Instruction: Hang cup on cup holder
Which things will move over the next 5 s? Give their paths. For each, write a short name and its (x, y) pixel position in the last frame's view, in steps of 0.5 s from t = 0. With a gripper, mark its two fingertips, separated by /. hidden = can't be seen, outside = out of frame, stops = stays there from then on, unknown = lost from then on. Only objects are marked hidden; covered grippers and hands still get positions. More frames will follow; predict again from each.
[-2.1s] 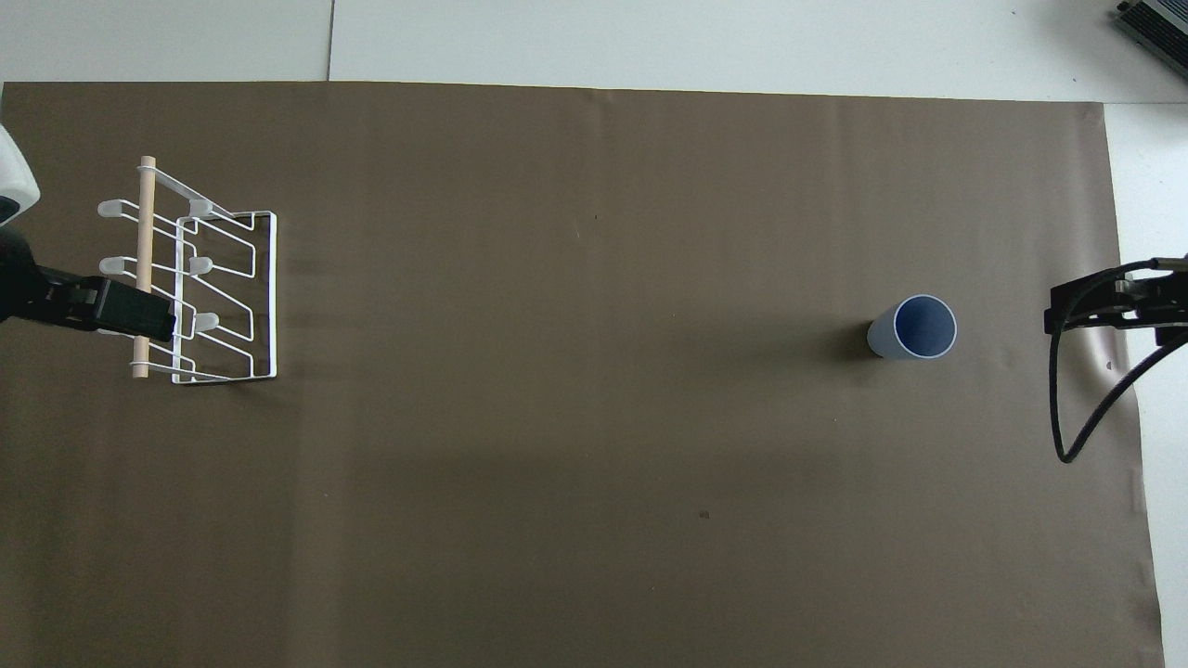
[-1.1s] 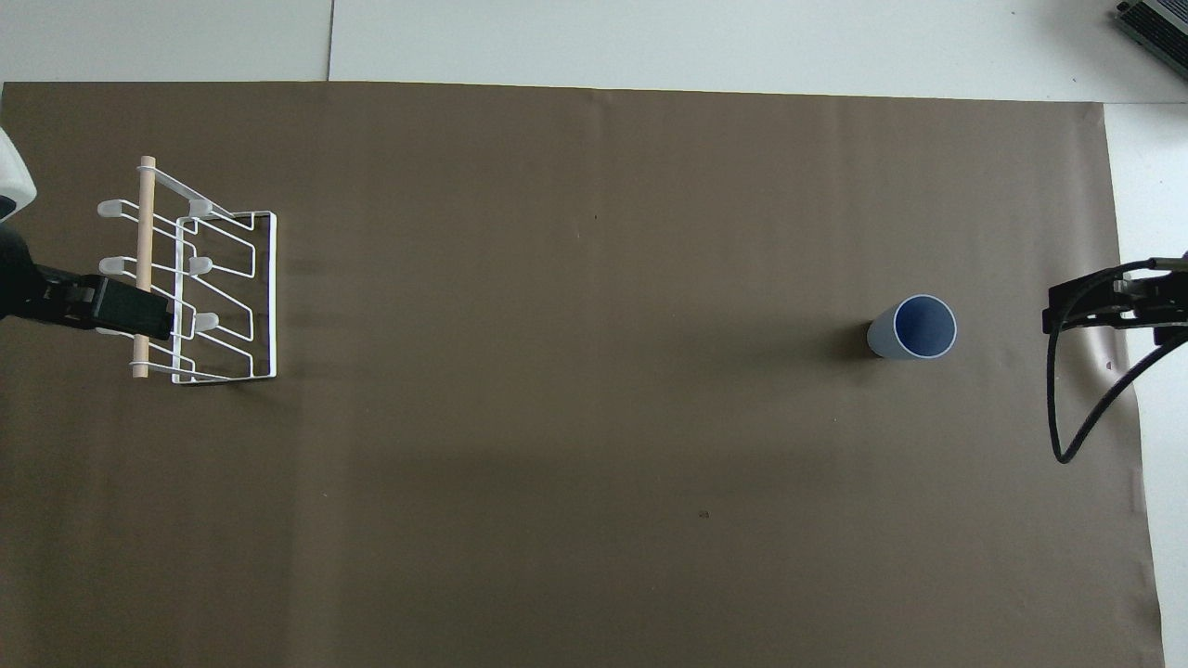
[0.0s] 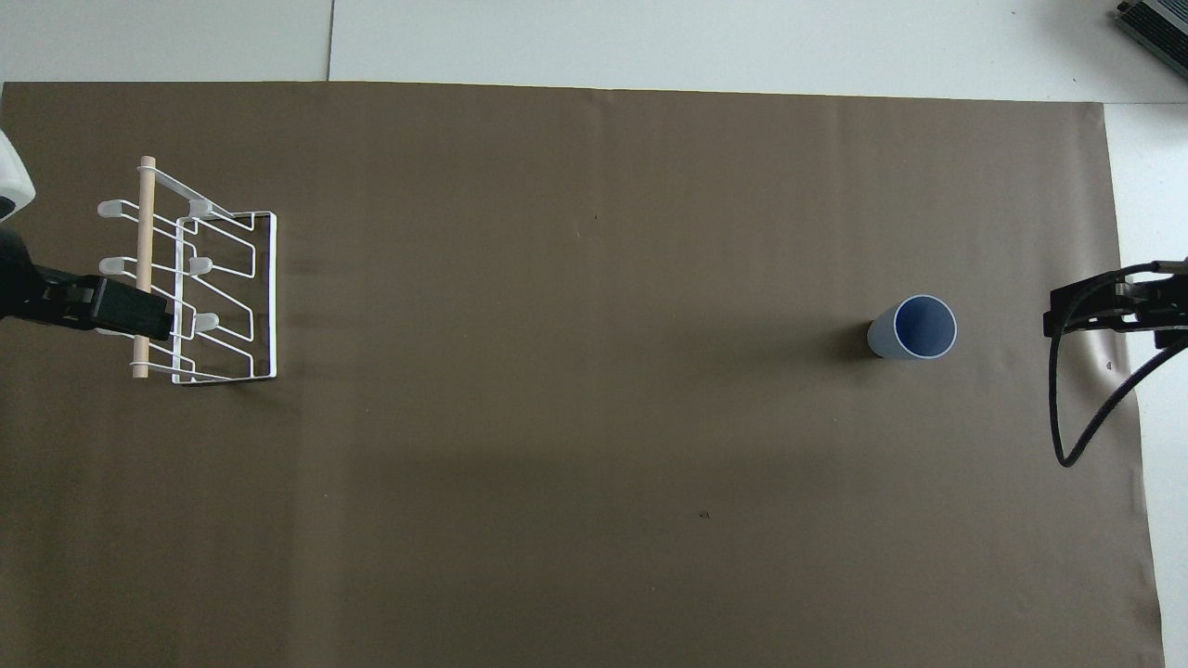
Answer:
robot's right gripper: (1156, 336)/(1052, 324) (1155, 334)/(1052, 328) (1152, 334)/(1049, 328) (1152, 334)/(1049, 328) (1152, 335)/(1049, 328) (1148, 327)/(1047, 320) (1087, 320)/(1001, 317) (1019, 311)/(946, 314) (988, 314)/(921, 320) (977, 321)/(918, 325) (954, 323)/(933, 324)

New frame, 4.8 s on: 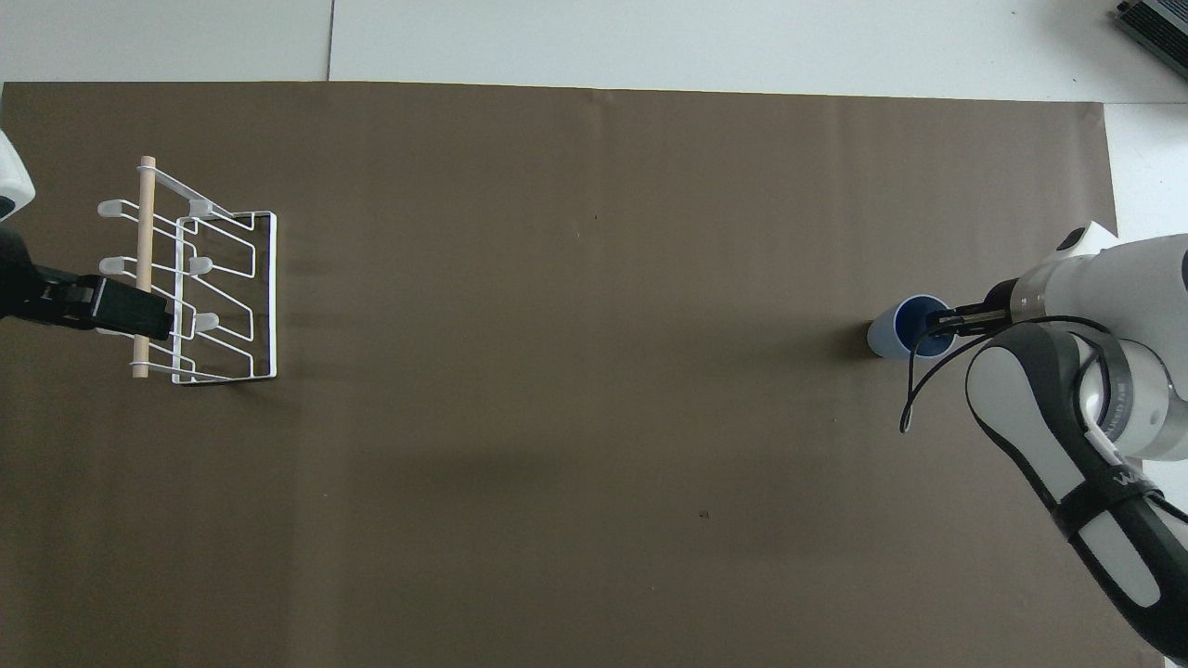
light blue cup: (913, 328) (916, 326) (919, 319) (898, 282) (851, 252) (809, 248) (755, 241) (727, 223) (671, 218) (632, 228) (626, 232)
robot's left gripper: (161, 320)/(53, 307) (161, 320)/(53, 307) (161, 320)/(53, 307) (161, 320)/(53, 307) (161, 320)/(53, 307) (162, 320)/(54, 307) (222, 300)/(118, 310) (374, 260)/(294, 329) (448, 199)/(420, 316) (519, 183)/(517, 301) (552, 156)/(559, 262)
robot's right gripper: (960, 322)/(928, 325) (947, 323)/(939, 324) (952, 299)/(948, 299) (942, 270)/(939, 270) (889, 260)/(887, 259) (844, 260)/(843, 259) (779, 259)/(779, 257) (735, 241)/(735, 238) (691, 240)/(693, 237) (661, 253)/(661, 250) (650, 259)/(651, 256)

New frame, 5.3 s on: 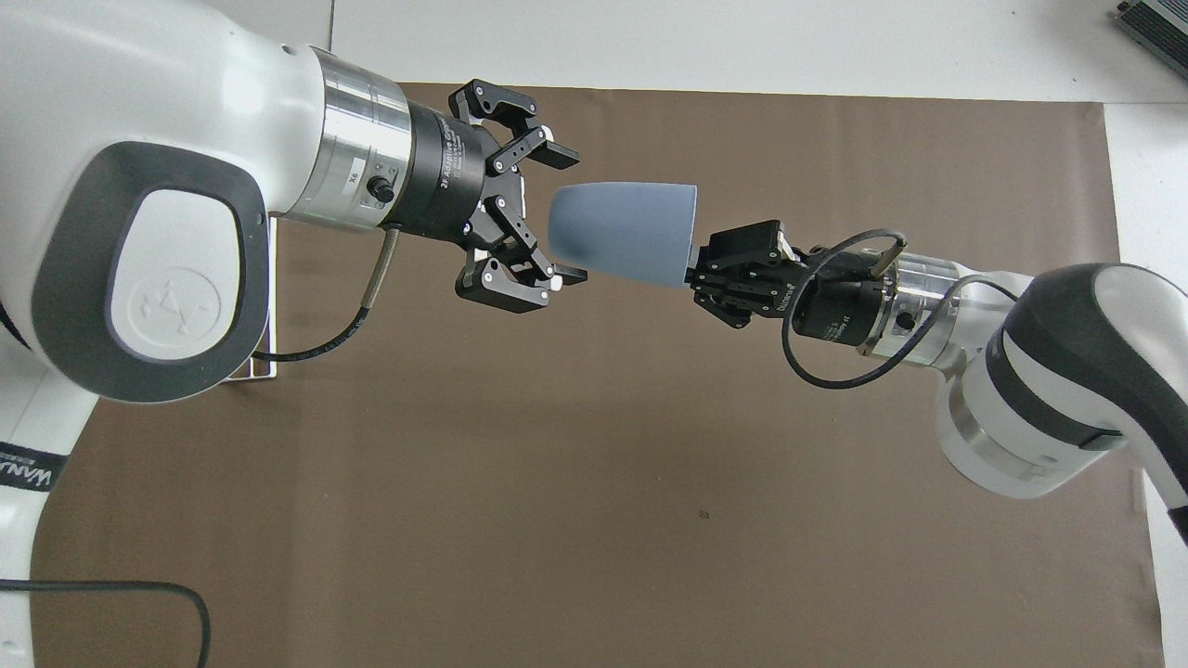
light blue cup: (626, 232) (624, 234) (626, 234) (626, 234) (626, 233) (624, 230) (599, 230) (566, 227) (508, 234) (419, 230) (329, 215)
robot's left gripper: (569, 162)/(576, 267) (610, 182)/(617, 286) (603, 188)/(611, 289) (606, 185)/(614, 278) (607, 187)/(614, 274) (601, 186)/(609, 270) (592, 191)/(600, 274) (538, 183)/(546, 263) (463, 192)/(464, 268) (355, 179)/(348, 251) (246, 158)/(234, 228)
robot's right gripper: (651, 258)/(651, 255) (650, 261)/(651, 258) (651, 261)/(651, 258) (652, 260)/(652, 258) (653, 260)/(653, 257) (653, 264)/(656, 249) (655, 271)/(660, 241) (692, 293)/(695, 242) (775, 306)/(749, 269) (878, 312)/(819, 295) (958, 303)/(880, 302)

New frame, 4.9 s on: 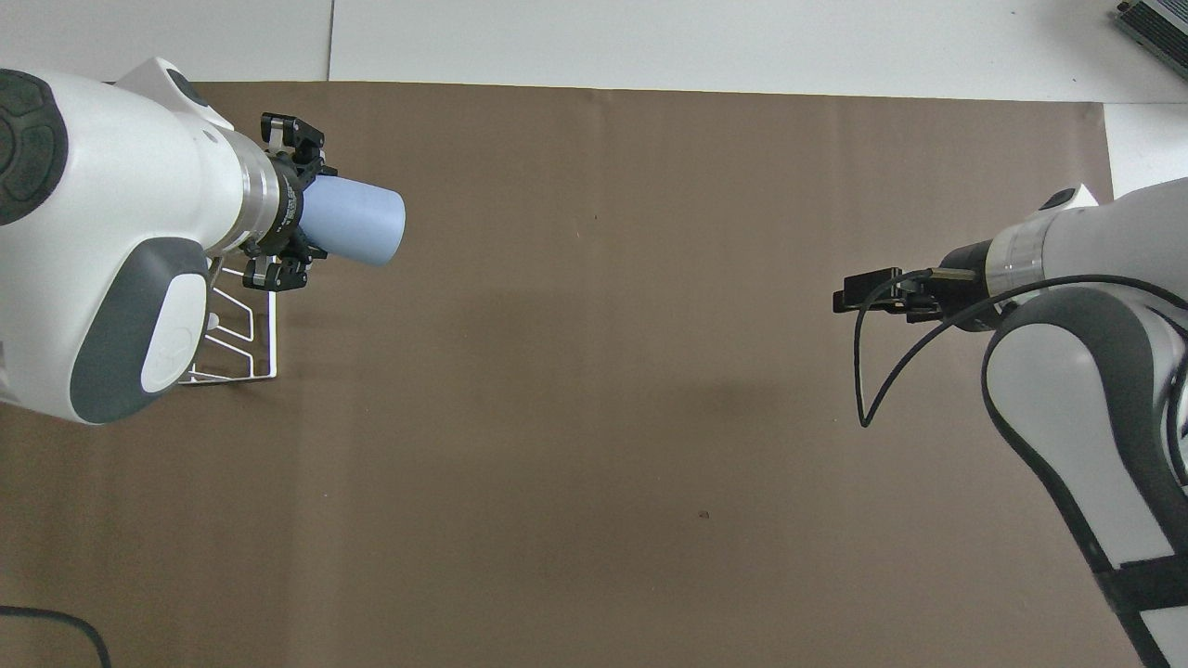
light blue cup: (349, 219) (228, 193) (191, 180) (195, 191) (205, 206) (210, 217) (220, 224) (230, 229) stops
robot's left gripper: (261, 162)/(250, 233) (167, 132)/(149, 201) (150, 125)/(124, 188) (175, 147)/(147, 205) (188, 166)/(159, 221) (189, 175)/(160, 229) (196, 174)/(162, 235) (214, 179)/(173, 245) (237, 190)/(194, 265) (256, 235)/(185, 302) (243, 276)/(141, 309)
robot's right gripper: (946, 304)/(870, 303) (1085, 305)/(992, 298) (1152, 320)/(1058, 303) (1164, 317)/(1066, 302) (1121, 311)/(1022, 303) (1120, 313)/(1022, 304) (1125, 313)/(1027, 304) (1124, 318)/(1026, 309) (1134, 324)/(1035, 317) stops

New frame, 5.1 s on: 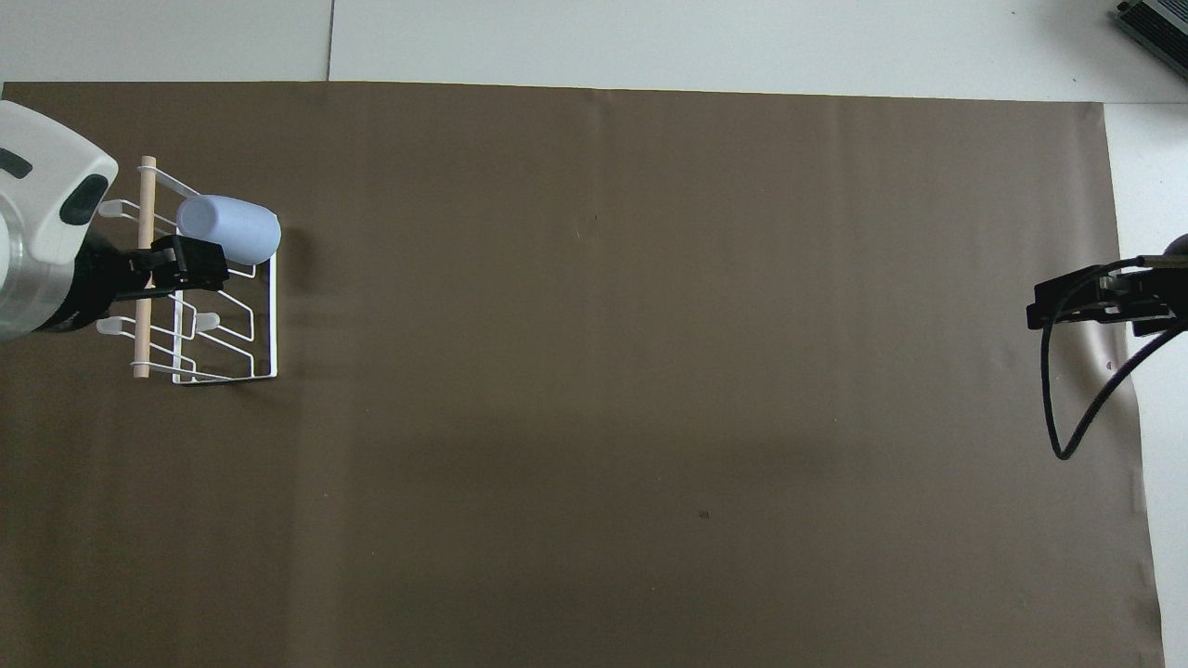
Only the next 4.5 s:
robot's left gripper: (217, 274)/(111, 301) (129, 303)/(21, 306) (123, 327)/(17, 317) (131, 321)/(25, 310) (142, 320)/(39, 308) (145, 319)/(42, 307) (151, 319)/(44, 301) (132, 323)/(18, 307) (141, 345)/(31, 331) (145, 344)/(36, 330)

